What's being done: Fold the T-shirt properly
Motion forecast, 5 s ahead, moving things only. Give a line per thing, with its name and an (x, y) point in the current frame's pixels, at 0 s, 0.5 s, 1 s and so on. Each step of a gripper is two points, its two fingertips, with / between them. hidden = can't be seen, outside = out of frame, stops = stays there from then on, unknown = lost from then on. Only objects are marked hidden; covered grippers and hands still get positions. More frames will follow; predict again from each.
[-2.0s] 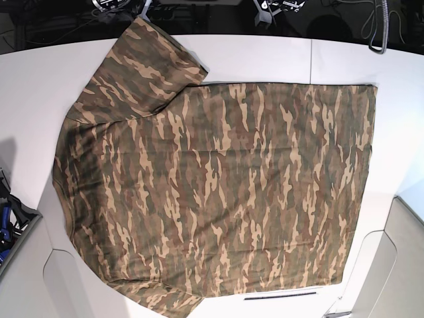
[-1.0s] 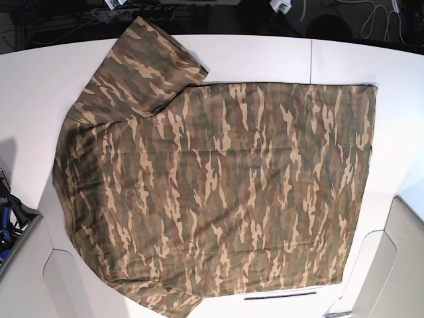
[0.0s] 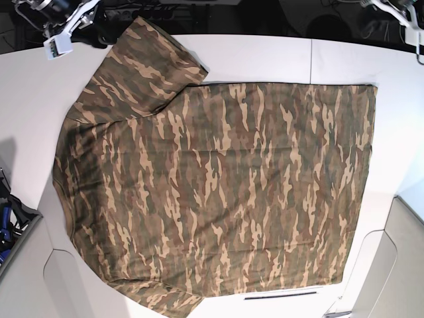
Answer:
camouflage T-shirt: (207, 179) (207, 179) (207, 179) (207, 180) (207, 180) (208, 180) (209, 201) (211, 223) (212, 227) stops
robot's left gripper: (369, 34)/(360, 34) (401, 81)/(386, 78) (402, 106)/(386, 107) (372, 111)/(357, 110) (359, 107)/(358, 107) (382, 119)/(381, 119) (400, 157)/(399, 157) (375, 208)/(375, 207) (381, 200)/(370, 201) (399, 186)/(384, 192) (374, 170)/(360, 178)
robot's right gripper: (113, 38)/(105, 42) (91, 63)/(75, 65) (132, 63)/(117, 66) (140, 63)/(125, 66) (133, 62)/(132, 62) (129, 75)/(129, 75) (101, 139)/(101, 139) (96, 214)/(95, 214) (115, 212)/(103, 211) (70, 196)/(60, 191) (54, 160)/(41, 150)

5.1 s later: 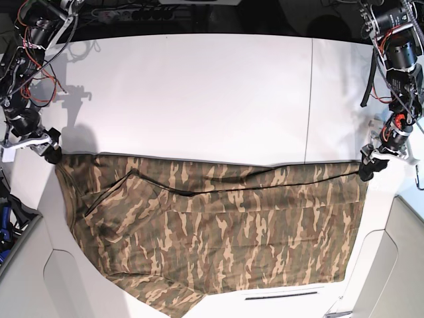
camouflage T-shirt: (209, 227) (210, 226) (211, 225) (209, 197) (208, 169) (203, 150) (200, 143) stops
robot's left gripper: (374, 171)/(360, 179) (353, 176)/(343, 180) (350, 186)/(348, 186) (352, 160)/(351, 160) (373, 120)/(372, 120) (361, 94)/(360, 94) (361, 86)/(357, 86) (400, 118)/(393, 120) (394, 173)/(377, 172) (376, 188)/(360, 192) (355, 193)/(339, 197)
robot's right gripper: (57, 163)/(44, 153) (82, 178)/(74, 172) (86, 172)/(85, 172) (77, 142)/(75, 142) (70, 116)/(68, 116) (48, 95)/(47, 95) (48, 90)/(41, 89) (11, 143)/(0, 138) (42, 197)/(31, 191) (64, 198)/(53, 191) (98, 204)/(87, 198)

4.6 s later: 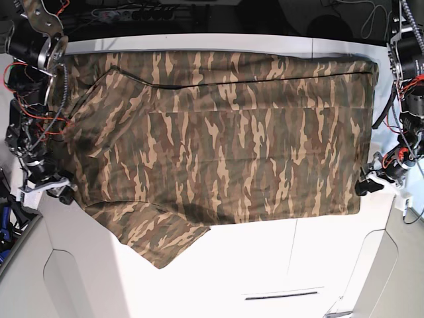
camouflage T-shirt: (199, 142) (201, 142) (202, 142) (202, 133) (197, 121) (192, 110) (190, 105) (191, 105) (192, 102) (195, 97) (198, 93)
robot's left gripper: (370, 190)/(354, 194) (354, 193)/(339, 197) (348, 192)/(347, 192) (368, 198)/(367, 198) (376, 165)/(375, 165) (361, 133)/(360, 133) (354, 129)/(353, 129) (354, 130)/(353, 129) (354, 130)/(353, 129) (362, 136)/(362, 136) (369, 122)/(369, 121)
robot's right gripper: (74, 199)/(63, 193) (103, 204)/(95, 200) (104, 197)/(103, 197) (92, 194)/(91, 194) (78, 156)/(77, 156) (72, 134)/(65, 135) (76, 177)/(60, 177) (111, 183)/(97, 180) (148, 176)/(147, 176) (119, 152)/(119, 153) (88, 109)/(87, 109)

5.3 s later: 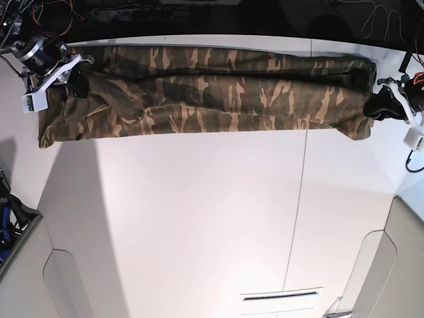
camouflage T-shirt: (198, 91) (198, 91) (198, 91) (192, 95) (191, 95) (194, 95) (217, 99) (212, 100) (187, 97) stops
robot's left gripper: (369, 117)/(365, 114) (389, 127)/(380, 122) (381, 111)/(367, 107) (373, 96)/(358, 95) (348, 96)/(332, 92) (340, 101)/(338, 100) (380, 120)/(379, 120) (340, 130)/(338, 129) (275, 110)/(273, 108) (233, 114)/(219, 99) (227, 112)/(214, 97)
robot's right gripper: (83, 96)/(80, 96) (85, 113)/(70, 116) (89, 102)/(89, 102) (86, 101)/(86, 101) (87, 102)/(87, 102) (89, 112)/(89, 112) (63, 125)/(61, 125) (58, 124)/(56, 124) (58, 123)/(42, 122) (65, 105)/(49, 100) (78, 112)/(64, 106)

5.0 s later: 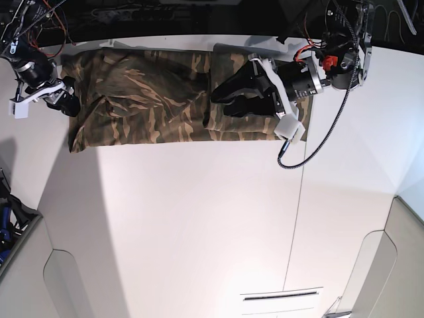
camouflage T-shirt: (184, 96) (188, 94) (163, 93) (119, 93) (109, 107) (140, 109) (163, 108) (165, 106) (168, 107) (171, 109) (173, 112)
robot's left gripper: (227, 112)/(214, 97) (233, 112)/(220, 97) (287, 135)/(273, 124) (308, 116)/(294, 108) (256, 76)/(244, 67) (218, 79)/(205, 68) (220, 79)/(207, 68) (223, 75)/(211, 65) (238, 84)/(226, 75) (262, 99)/(250, 92) (260, 99)/(255, 95)
robot's right gripper: (78, 112)/(64, 106) (109, 108)/(101, 106) (93, 106)/(91, 106) (29, 117)/(28, 117) (26, 152)/(23, 153) (125, 142)/(122, 143) (222, 104)/(209, 113) (195, 128)/(179, 139) (118, 137)/(117, 137) (209, 79)/(209, 79) (192, 124)/(192, 124)

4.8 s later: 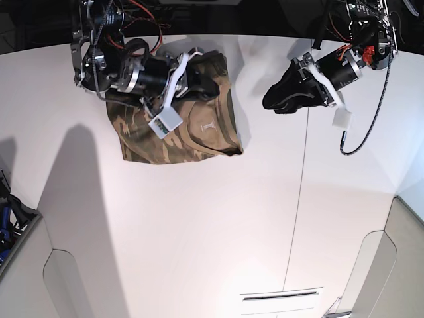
camouflage T-shirt: (172, 109) (175, 116) (178, 122) (188, 113) (187, 108) (185, 111) (183, 116) (185, 120) (193, 125) (201, 130) (206, 132)
robot's left gripper: (279, 110)/(267, 103) (206, 68)/(203, 65) (184, 52)/(182, 49) (211, 89)/(208, 86) (276, 134)/(273, 132) (229, 84)/(226, 81) (217, 70)/(214, 67) (225, 102)/(223, 100) (236, 127)/(233, 125) (249, 161)/(246, 159) (260, 160)/(256, 157)
robot's right gripper: (215, 93)/(215, 93) (137, 166)/(137, 166) (143, 152)/(143, 152) (154, 139)/(154, 139) (151, 138)/(151, 138) (143, 173)/(143, 173) (147, 167)/(147, 167) (148, 169)/(148, 169) (152, 155)/(152, 155) (162, 121)/(162, 121) (151, 143)/(151, 143)

